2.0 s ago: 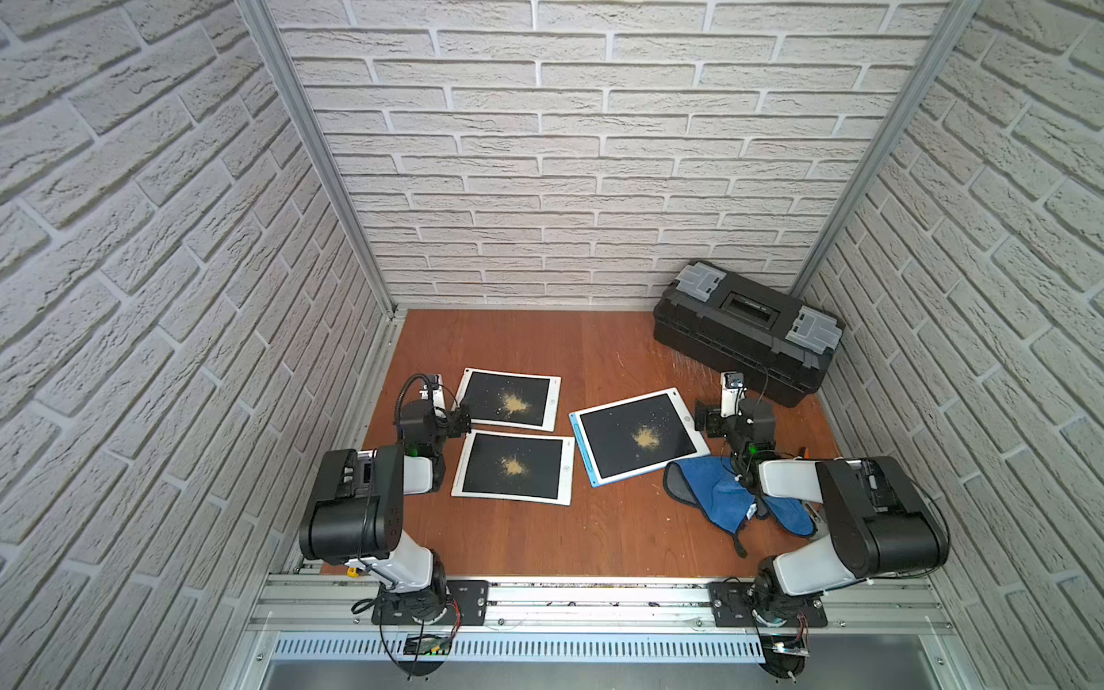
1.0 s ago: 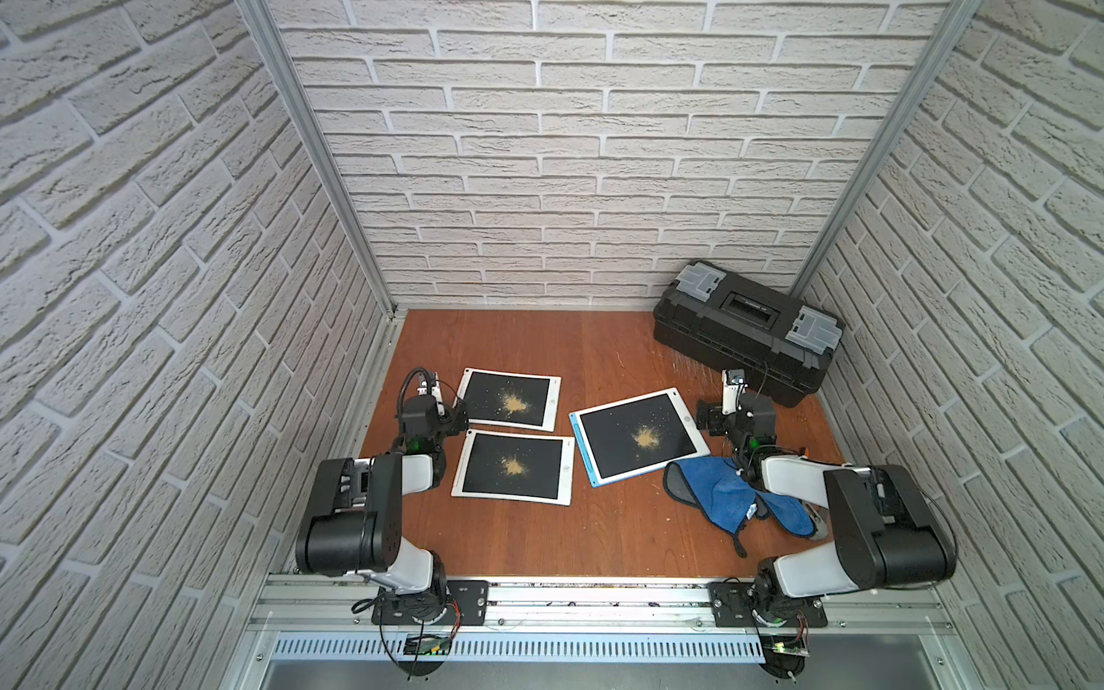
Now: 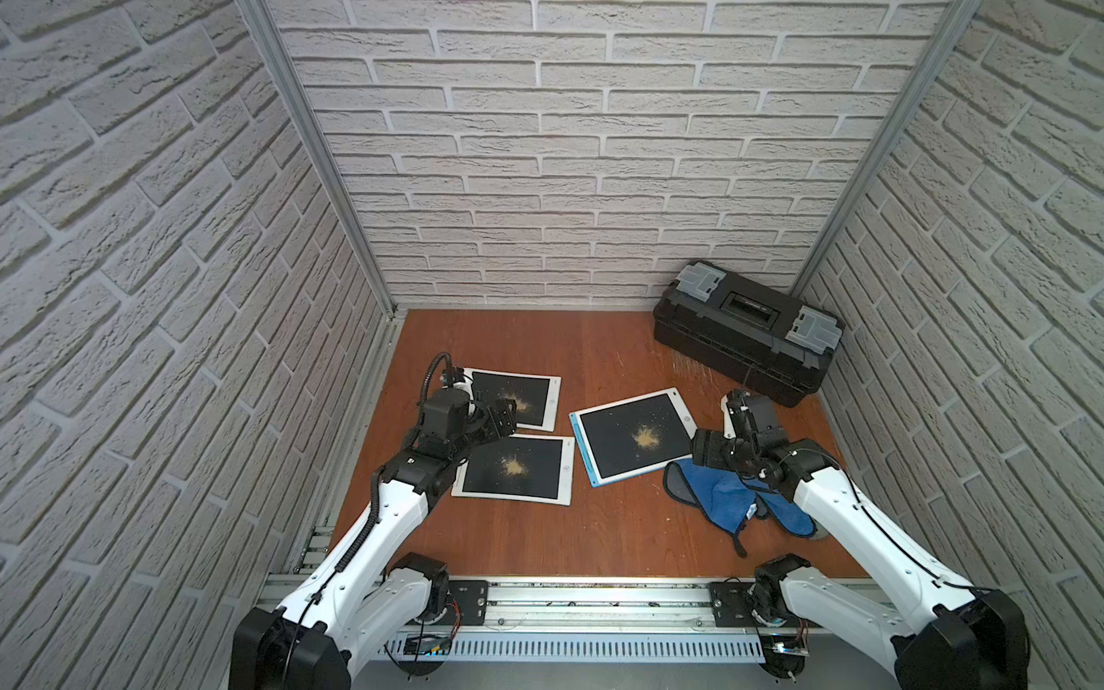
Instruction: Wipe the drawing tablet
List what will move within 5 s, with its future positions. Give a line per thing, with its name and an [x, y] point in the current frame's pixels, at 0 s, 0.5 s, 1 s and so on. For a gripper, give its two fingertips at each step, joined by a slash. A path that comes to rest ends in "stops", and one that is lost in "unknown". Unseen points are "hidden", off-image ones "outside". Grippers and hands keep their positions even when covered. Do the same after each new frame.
blue and grey cloth: [735, 495] [735, 495] [735, 495] [731, 502] [690, 520] [646, 532] [661, 531] [676, 530] [675, 530] [669, 531] [666, 531]
robot's left gripper: [475, 414]/[513, 403] [475, 428]/[515, 418] [475, 434]/[515, 425] [473, 439]/[514, 430] stops
robot's right gripper: [691, 444]/[729, 450] [679, 486]/[713, 485] [664, 486]/[700, 481] [678, 491]/[681, 491] [630, 539]/[631, 538] [605, 529]/[607, 529] [684, 514]/[687, 515] [712, 520]/[732, 526] [675, 507]/[711, 509] [653, 516]/[698, 514] [647, 519]/[691, 520]

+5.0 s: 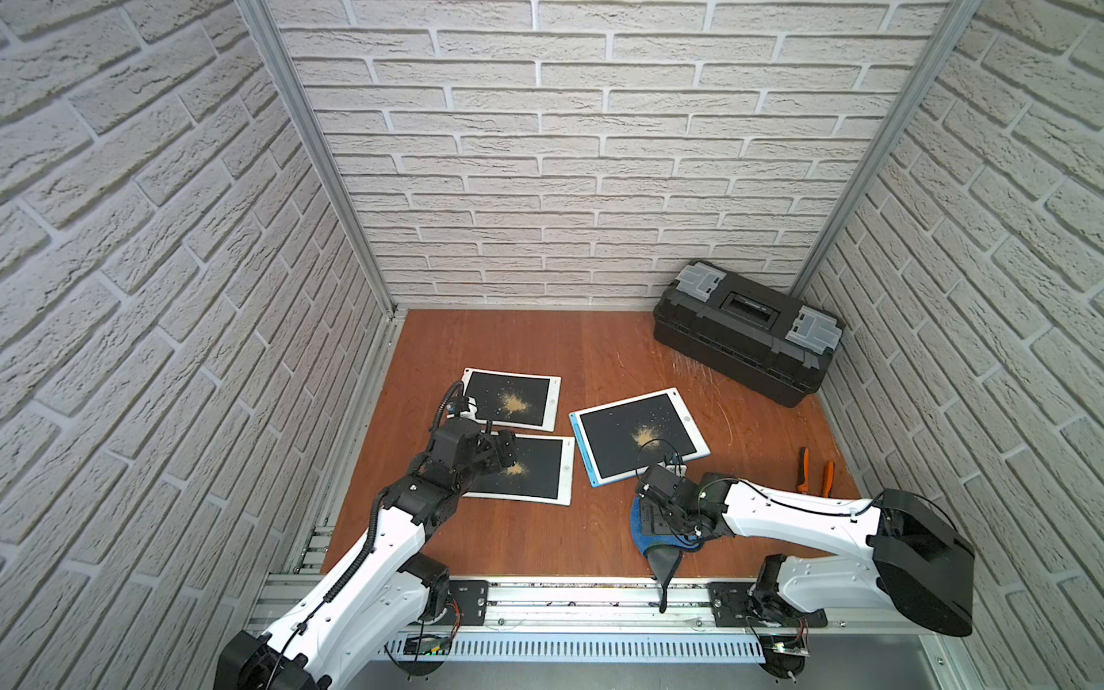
blue and grey cloth: [666, 531] [664, 523] [699, 478] [709, 447] [702, 445] [701, 448] [700, 450] [719, 431] [730, 440] [721, 452] [713, 463]
robot's left gripper: [472, 444]/[513, 435] [473, 446]/[514, 438] [517, 420]/[556, 420] [582, 444]/[615, 441] [578, 450]/[610, 445] [578, 447]/[610, 441] [579, 434]/[611, 426] [577, 418]/[607, 411] [577, 418]/[607, 411] [575, 414]/[604, 408] [570, 407]/[599, 402]
robot's right gripper: [647, 519]/[691, 520] [662, 507]/[665, 507] [699, 460]/[704, 461] [711, 430]/[716, 432] [703, 428]/[707, 430] [701, 429]/[706, 431] [700, 435]/[705, 437] [721, 414]/[726, 416] [727, 424]/[732, 426] [718, 434]/[723, 436] [705, 453]/[710, 455]

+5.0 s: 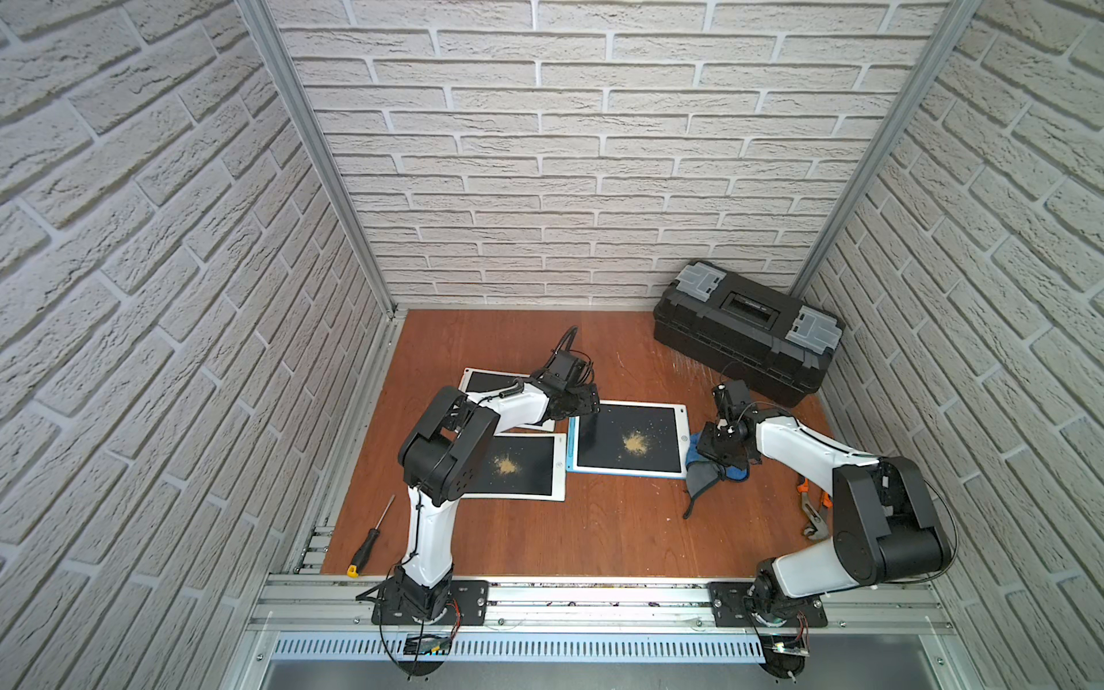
blue and grey cloth: [712, 464] [684, 446] [621, 431] [604, 429] [600, 428] [605, 433] [607, 433] [609, 436] [610, 439] stops
robot's left gripper: [570, 407]/[599, 402] [558, 418]/[588, 421] [573, 430]/[574, 431] stops
robot's right gripper: [705, 452]/[710, 454] [689, 422]/[694, 423] [599, 412]/[602, 412] [588, 410]/[591, 411] [587, 410]/[590, 412] [597, 418]/[600, 419] [600, 419]/[604, 420] [599, 420]/[610, 422] [603, 424]/[620, 427] [601, 433]/[626, 434] [597, 437]/[622, 436]

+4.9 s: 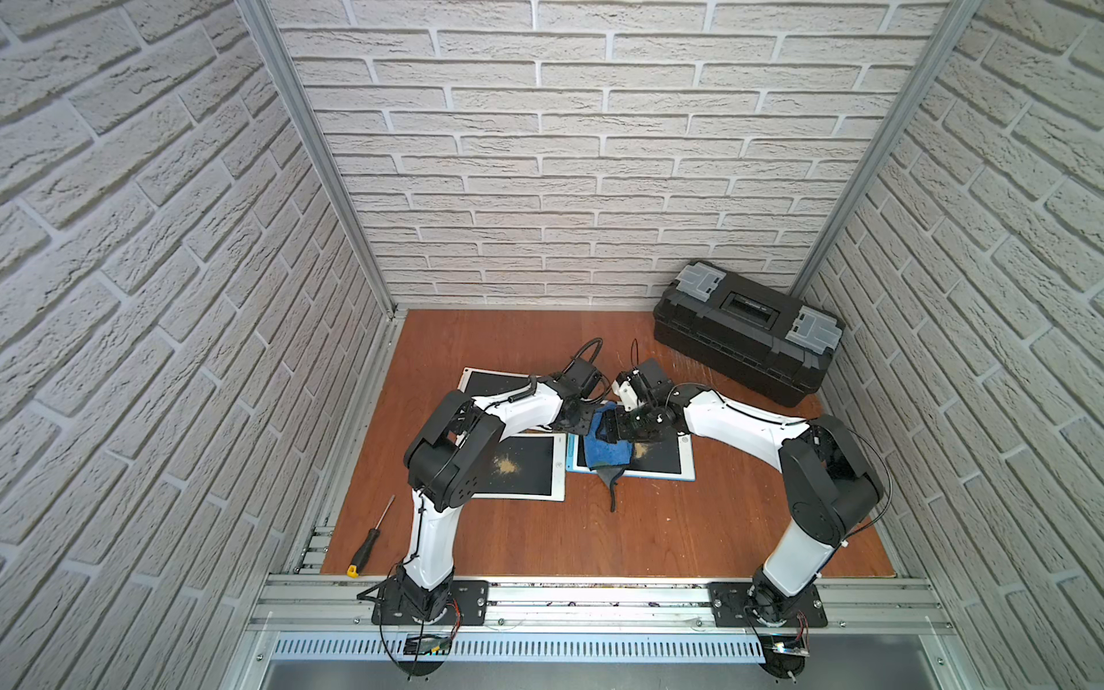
blue and grey cloth: [607, 445] [608, 443] [609, 442] [638, 440] [696, 454] [694, 453] [655, 459] [635, 469] [657, 476] [693, 471] [730, 466]
robot's right gripper: [597, 435]/[623, 435] [597, 434]/[610, 433] [606, 432]/[609, 432] [639, 431]/[643, 431] [697, 434]/[701, 435] [703, 422]/[708, 423] [656, 436]/[660, 435] [628, 444]/[631, 443] [657, 456]/[661, 456] [700, 461]/[704, 461] [734, 453]/[739, 453]

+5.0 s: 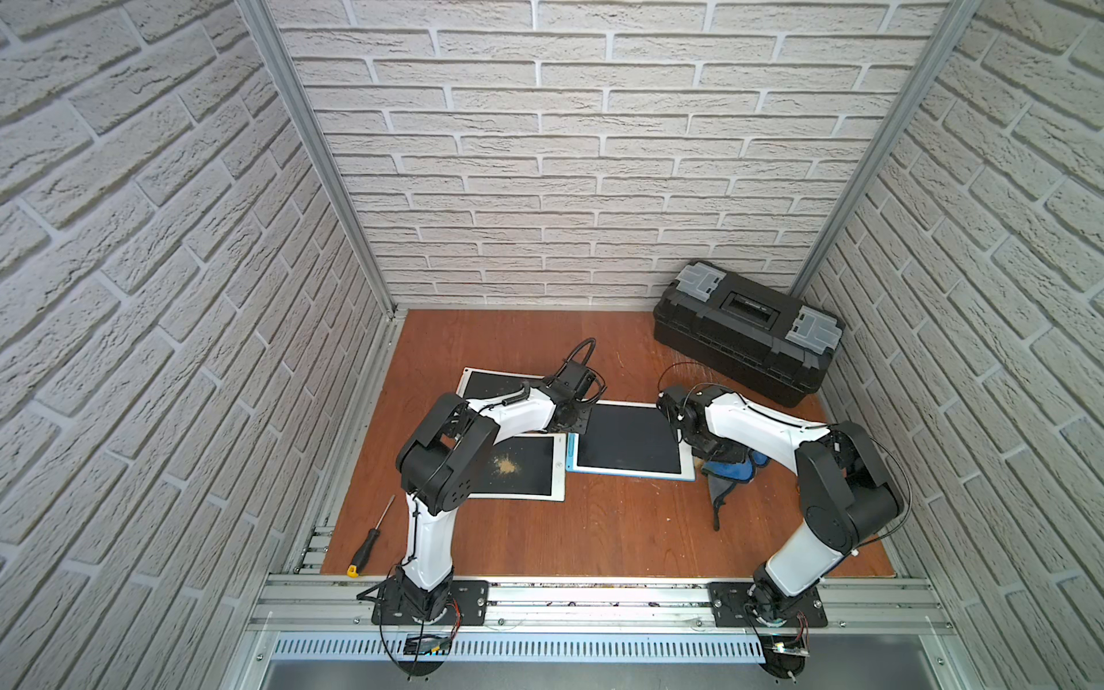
white drawing tablet: [507, 466] [507, 468] [506, 469] [505, 471] [505, 471] [505, 471] [503, 470] [489, 467] stops
robot's left gripper: [571, 422]/[573, 423] [553, 431]/[573, 435] [550, 432]/[569, 433] [573, 444]/[591, 445] [559, 478]/[579, 478] [564, 474]/[584, 476] [565, 486]/[587, 486] [562, 476]/[582, 475] [541, 465]/[561, 463] [555, 445]/[575, 441] [565, 434]/[583, 430]
robot's right gripper: [735, 453]/[739, 453] [723, 438]/[761, 443] [701, 430]/[746, 435] [693, 424]/[739, 431] [700, 435]/[738, 451] [756, 413]/[759, 414] [683, 438]/[700, 444] stops

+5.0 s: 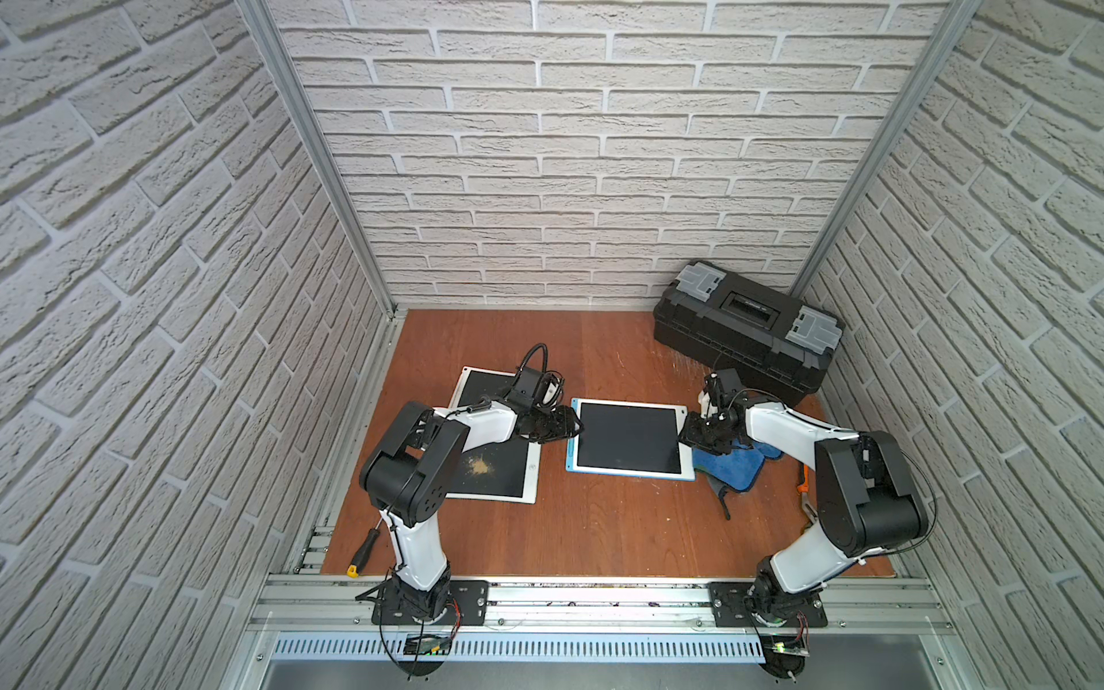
blue-edged drawing tablet: [631, 440] [627, 439] [621, 438] [618, 438] [619, 438] [621, 437] [620, 441] [618, 436] [624, 426] [631, 423] [652, 414]
robot's left gripper: [565, 434]/[583, 430] [566, 435]/[580, 430] [560, 433]/[570, 427] [558, 434]/[567, 427] [558, 434]/[566, 426] [559, 430]/[568, 422] [559, 429]/[568, 422] [560, 429]/[567, 421] [563, 425]/[568, 417] [566, 429]/[571, 420] [556, 423]/[563, 411]
robot's right gripper: [679, 439]/[695, 445] [674, 436]/[688, 443] [668, 434]/[680, 442] [666, 433]/[677, 442] [666, 433]/[677, 442] [671, 433]/[682, 442] [670, 441]/[680, 450] [671, 436]/[680, 444] [669, 426]/[676, 433] [670, 419]/[672, 421] [688, 412]/[689, 413]

